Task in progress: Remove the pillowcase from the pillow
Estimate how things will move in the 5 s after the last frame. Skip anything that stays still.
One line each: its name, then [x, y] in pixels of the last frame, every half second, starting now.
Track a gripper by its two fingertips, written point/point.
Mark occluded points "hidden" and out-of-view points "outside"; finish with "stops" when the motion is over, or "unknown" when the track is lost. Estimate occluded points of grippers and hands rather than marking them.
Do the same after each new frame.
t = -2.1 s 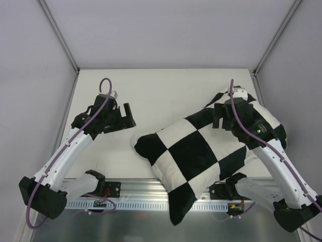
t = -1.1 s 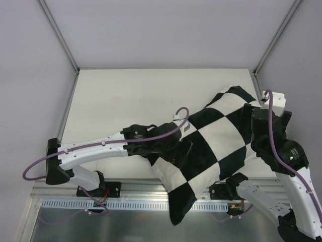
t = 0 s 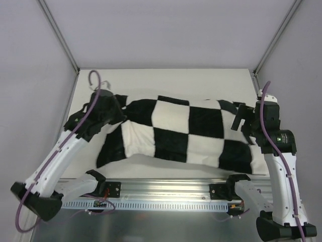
black and white checkered pillowcase: [177, 131] [164, 134] [166, 132] [176, 118] [175, 118] [174, 118] [174, 120] [170, 132] [169, 142] [167, 115] [164, 104]
robot's left gripper: [128, 115]/[129, 114] [117, 120]/[117, 119] [127, 118]/[127, 118] [122, 114]/[140, 111] [116, 131]/[134, 128] [131, 138]/[132, 138] [111, 91]/[112, 91] [94, 110]/[95, 109] [97, 112]/[98, 112] [105, 87]/[124, 80] [103, 96]/[122, 90]
robot's right gripper: [236, 123]/[257, 129] [212, 139]/[228, 142] [214, 142]/[214, 142] [223, 124]/[223, 125] [222, 121]/[238, 130] [219, 138]/[219, 138] [252, 102]/[252, 102] [255, 117]/[255, 117] [250, 121]/[250, 121] [223, 84]/[240, 92] [224, 94]/[240, 102]

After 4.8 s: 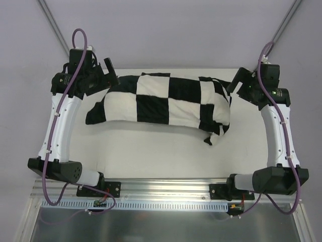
black and white checkered pillowcase: [164, 102] [164, 109] [156, 112] [154, 112] [151, 114] [149, 114] [148, 115] [146, 115] [142, 116] [140, 117] [140, 118]
white pillow: hidden hidden hidden hidden hidden hidden [150, 114] [149, 114] [144, 115] [142, 116] [142, 117]
robot's left gripper: [101, 89]/[120, 82] [107, 103]/[124, 96] [115, 104]/[132, 99] [143, 106]/[158, 105] [172, 110]/[188, 113] [187, 116]/[193, 118] [171, 102]/[172, 102] [146, 103]/[147, 103] [152, 107]/[152, 107] [153, 107]/[154, 107] [151, 109]/[151, 109]
robot's right gripper: [228, 88]/[245, 97] [214, 105]/[224, 109] [195, 109]/[196, 109] [211, 106]/[221, 110] [199, 122]/[199, 122] [198, 123]/[198, 123] [208, 129]/[208, 129] [218, 128]/[218, 128] [196, 108]/[213, 110] [195, 106]/[196, 106] [201, 110]/[201, 110]

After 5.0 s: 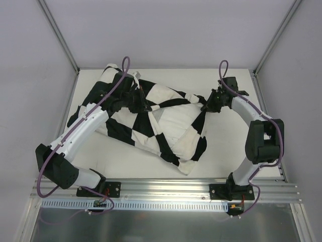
black and white checkered pillowcase: [140, 117] [139, 119] [139, 119] [141, 120] [141, 120] [142, 119] [141, 120] [139, 120] [137, 117] [135, 119] [133, 113]
white pillow: [142, 117] [142, 118] [141, 118] [142, 119] [142, 119] [144, 118] [143, 119] [142, 119] [141, 115] [139, 116] [138, 110]
robot's left gripper: [150, 109]/[151, 109] [151, 110]/[151, 110] [167, 90]/[179, 92] [195, 124]/[203, 127] [185, 122]/[201, 127] [193, 126]/[193, 126] [190, 118]/[190, 118] [180, 116]/[181, 116] [176, 112]/[177, 112] [174, 115]/[174, 115] [181, 100]/[182, 100]
robot's right gripper: [202, 110]/[202, 110] [197, 115]/[197, 115] [202, 116]/[202, 116] [205, 119]/[205, 119] [206, 119]/[206, 119] [206, 121]/[206, 121] [205, 117]/[205, 117] [208, 118]/[208, 118] [207, 103]/[207, 103] [200, 112]/[200, 112] [198, 128]/[211, 133]

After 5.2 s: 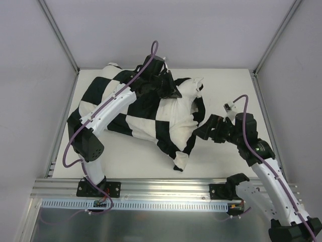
black and white checkered pillowcase: [132, 111] [131, 111] [128, 110] [124, 110] [117, 110] [110, 103] [115, 110] [119, 111] [143, 113] [155, 116] [155, 116]
white pillow: [137, 108] [136, 108] [133, 108] [128, 106] [121, 105] [115, 99] [120, 107] [125, 108] [150, 111] [165, 113] [165, 113]
robot's left gripper: [181, 96]/[181, 96] [182, 93]/[182, 92] [172, 91]/[172, 90] [160, 77]/[160, 77] [150, 75]/[150, 75] [141, 68]/[142, 67] [167, 88]/[167, 88] [172, 88]/[173, 88] [170, 93]/[180, 88] [140, 95]/[155, 91] [143, 112]/[144, 112]
robot's right gripper: [194, 131]/[206, 134] [180, 144]/[181, 144] [177, 149]/[177, 149] [182, 156]/[182, 156] [178, 155]/[178, 155] [174, 145]/[189, 143] [181, 117]/[195, 116] [165, 113]/[177, 113] [192, 110]/[192, 110] [216, 117]/[216, 117] [216, 117]/[216, 117]

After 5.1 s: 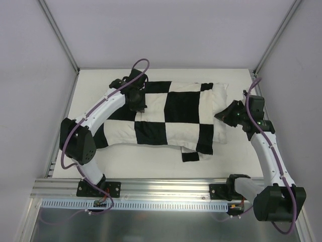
black and white checkered pillowcase: [155, 116] [168, 110] [176, 107] [173, 105] [172, 105] [170, 105] [161, 105] [156, 109] [143, 114] [134, 124] [136, 128]
white pillow: [165, 113] [188, 104] [193, 103] [191, 102] [190, 102] [187, 102] [181, 103] [186, 105] [174, 112] [156, 123] [158, 127]
robot's left gripper: [142, 111]/[142, 111] [89, 93]/[90, 92] [115, 121]/[132, 115] [119, 127]/[134, 124] [118, 120]/[132, 123] [126, 120]/[126, 120] [95, 107]/[95, 106] [79, 107]/[79, 106] [70, 113]/[70, 112] [59, 121]/[72, 104] [87, 102]/[102, 91]
robot's right gripper: [217, 116]/[217, 116] [248, 85]/[248, 85] [241, 97]/[241, 98] [240, 97]/[240, 97] [238, 97]/[238, 97] [238, 97]/[238, 97] [230, 95]/[230, 96] [246, 86]/[246, 86] [228, 95]/[228, 95] [209, 125]/[217, 131] [209, 97]/[222, 106]

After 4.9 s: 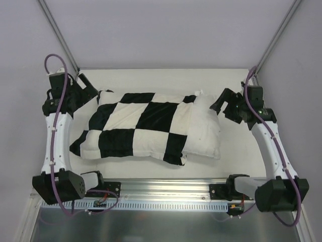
black and white checkered pillowcase: [136, 128] [136, 128] [136, 128] [139, 115] [146, 120] [146, 122] [157, 120] [157, 121] [157, 124] [148, 127] [144, 123]
white pillow: [158, 127] [158, 127] [158, 127] [162, 114] [178, 118] [189, 121] [186, 120] [186, 120] [187, 121] [198, 125] [196, 124]
robot's left gripper: [81, 103]/[97, 91] [94, 99]/[108, 89] [112, 102]/[112, 101] [96, 90]/[97, 89] [86, 93]/[86, 93] [76, 93]/[76, 92] [91, 98]/[100, 86] [123, 122]/[136, 118] [136, 134]/[137, 134] [102, 116]/[102, 115] [94, 104]/[95, 103]
robot's right gripper: [211, 107]/[226, 116] [199, 101]/[207, 107] [201, 103]/[201, 103] [213, 95]/[213, 95] [241, 99]/[241, 99] [252, 102]/[252, 103] [240, 93]/[250, 107] [220, 108]/[234, 117] [221, 122]/[222, 122] [244, 111]/[244, 111] [241, 111]/[241, 111]

